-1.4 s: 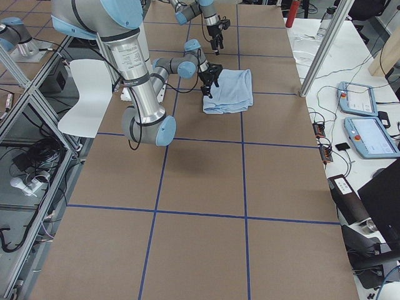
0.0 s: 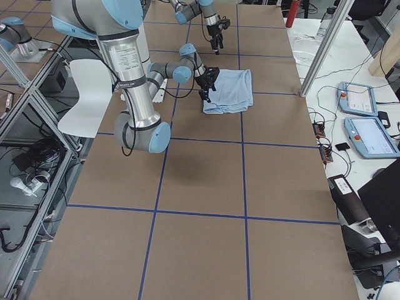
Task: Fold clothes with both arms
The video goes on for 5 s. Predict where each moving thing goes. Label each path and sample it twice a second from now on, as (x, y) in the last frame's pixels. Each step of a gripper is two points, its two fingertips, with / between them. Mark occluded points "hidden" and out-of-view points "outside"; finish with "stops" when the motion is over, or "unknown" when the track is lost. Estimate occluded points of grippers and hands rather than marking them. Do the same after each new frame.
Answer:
robot's left gripper: (222, 49)/(218, 55) (226, 39)/(221, 45) (236, 9)/(229, 16) outside/(227, 1) outside outside outside stops
robot's right gripper: (215, 92)/(210, 103) (229, 91)/(227, 102) (234, 128)/(238, 143) (214, 166)/(219, 185) (207, 178)/(209, 198) (203, 183)/(205, 203) (199, 187)/(200, 207) (197, 189)/(198, 210) stops

